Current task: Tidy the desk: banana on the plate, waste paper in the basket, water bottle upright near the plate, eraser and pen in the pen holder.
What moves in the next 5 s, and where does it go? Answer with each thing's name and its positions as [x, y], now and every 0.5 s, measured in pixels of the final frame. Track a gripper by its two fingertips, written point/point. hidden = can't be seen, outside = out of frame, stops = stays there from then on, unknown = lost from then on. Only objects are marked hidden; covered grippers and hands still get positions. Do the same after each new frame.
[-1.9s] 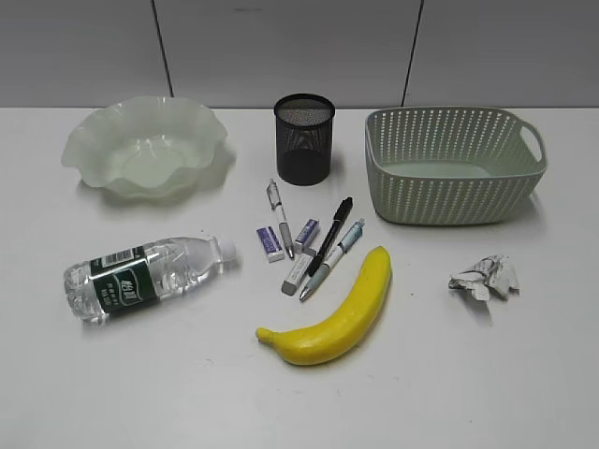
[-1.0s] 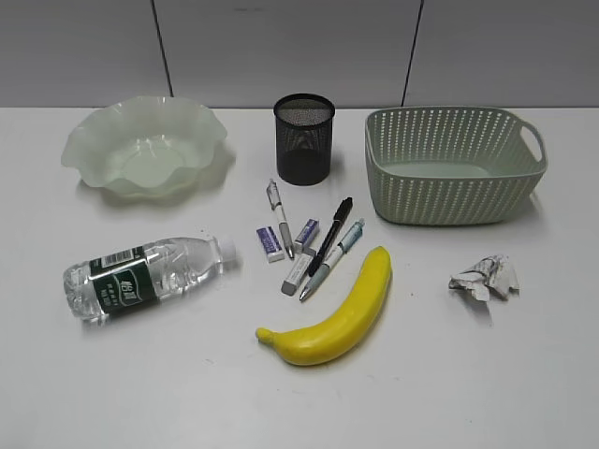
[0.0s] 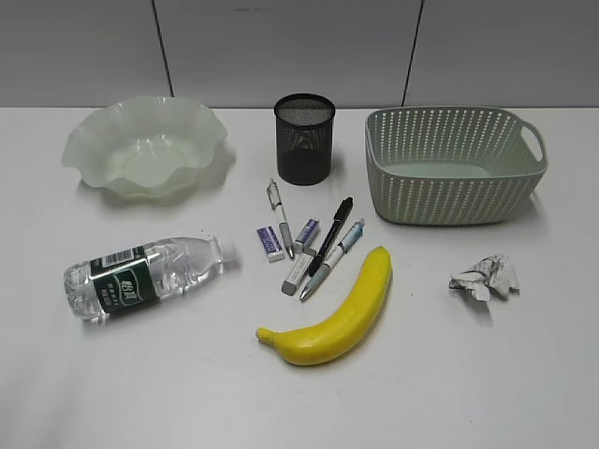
yellow banana: [338, 319] [338, 319] [338, 319] [338, 319] [346, 320] [320, 202] [105, 82] [126, 154] [119, 142] stops
robot's left gripper: outside [24, 88]/[52, 84] [289, 238]/[318, 253] [341, 312]/[379, 350] [344, 322]/[367, 343] [321, 206]/[350, 221] [110, 84]/[136, 85] [120, 127]/[154, 123] [59, 47]/[105, 45] outside outside

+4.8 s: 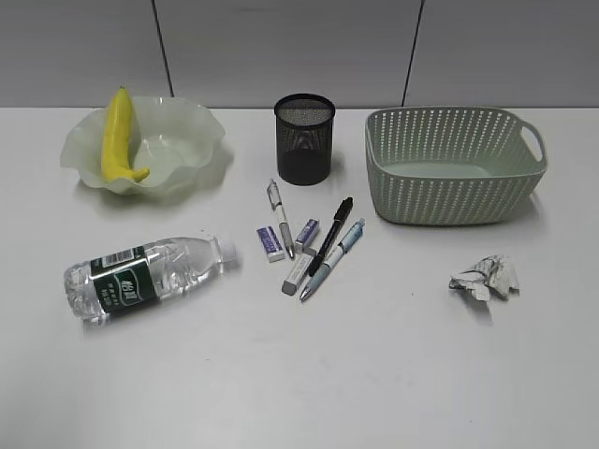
crumpled waste paper: [486, 278] [486, 278] [486, 278] [486, 278] [486, 276] [497, 102] hidden hidden hidden hidden hidden
robot's left gripper: outside outside outside outside outside outside outside outside outside outside [24, 165]/[50, 177]
robot's right gripper: outside outside outside [475, 257]/[525, 246] [476, 292]/[487, 290] [497, 125]/[499, 125] [437, 132]/[473, 130] [497, 119]/[547, 114] outside outside outside

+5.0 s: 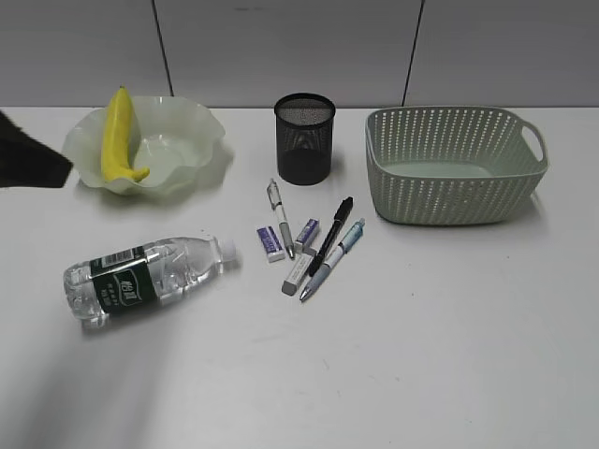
yellow banana: [119, 141] [119, 141] [119, 141] [119, 141] [119, 141] [119, 136] [123, 131] [128, 125] [132, 122] stops
pale green wavy plate: [142, 145] [142, 145] [142, 145] [142, 145] [142, 145] [141, 142] [144, 136] [147, 131] [149, 127] stops
clear water bottle with green label: [144, 276] [144, 276] [139, 278] [136, 265] [134, 232] [73, 216] [67, 203] [68, 191] [69, 182] stops
robot's left gripper: [41, 162]/[66, 175] [184, 206]/[201, 240] [183, 248]/[198, 284] [175, 267]/[190, 297] [137, 159]/[140, 162] [88, 154]/[88, 154] outside/[9, 131] [8, 174]/[43, 146] [26, 201]/[58, 162] [37, 197]/[58, 156] [47, 203]/[62, 162]

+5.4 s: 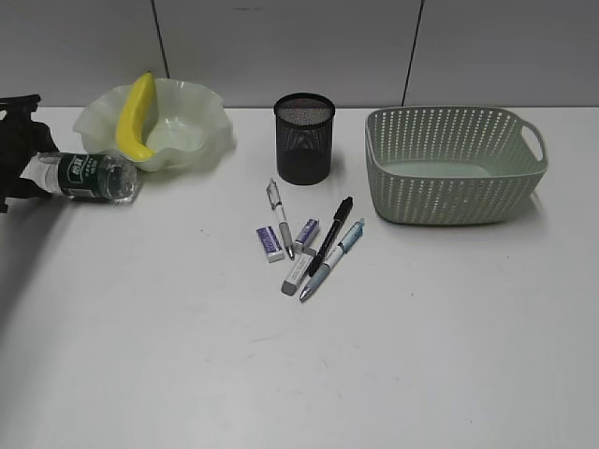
clear water bottle with green label: [75, 176] [55, 142] [34, 109] [58, 119] [109, 159] [135, 180] [139, 179] stops
robot's left gripper: [49, 193]/[58, 161] outside/[15, 140] outside/[18, 52] [14, 73]/[56, 65] [98, 132]/[134, 137] [123, 148]/[156, 157] [121, 110]/[162, 125] outside/[48, 45] outside outside outside

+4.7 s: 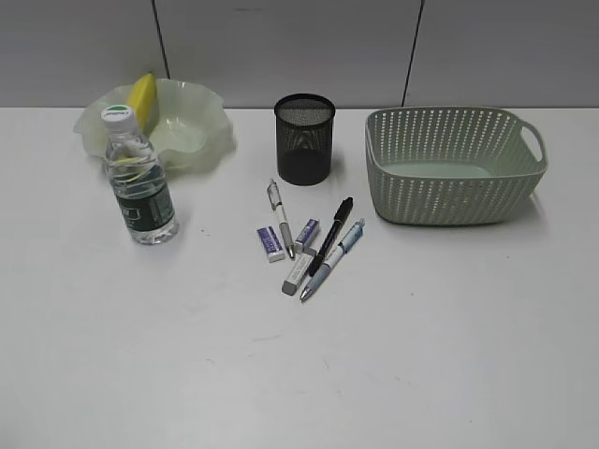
light blue pen: [332, 260] [332, 260] [332, 260] [332, 260] [332, 260] [332, 260] [335, 263] [351, 265] [351, 201] [314, 113] [293, 65]
green perforated basket: [454, 166] [454, 166] [454, 166] [454, 166] [454, 166] [454, 166] [455, 167] [457, 179] [455, 190] stops
robot's right gripper: outside outside [480, 159]/[523, 151] [344, 215]/[382, 224] [344, 227]/[377, 238] [339, 240]/[369, 251] [337, 247]/[364, 257] [355, 260]/[366, 263] [351, 167]/[363, 167] [299, 31]/[311, 28] [288, 64]/[297, 60]

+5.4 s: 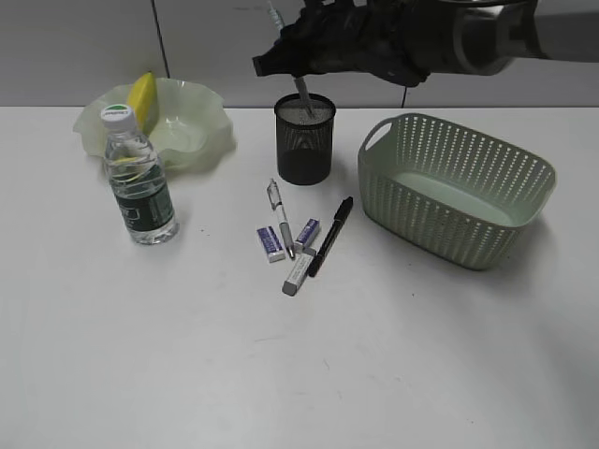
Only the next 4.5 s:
light blue pen: [291, 61] [303, 66] [304, 137] [307, 142] stops
robot's left gripper: outside outside outside outside outside outside outside outside [154, 141]/[190, 135] [235, 152]/[268, 148]
robot's right gripper: [283, 50]/[293, 47] [296, 59]/[306, 56] [288, 78]/[313, 70] [337, 25]/[384, 13] [422, 112]/[472, 92] outside outside stops

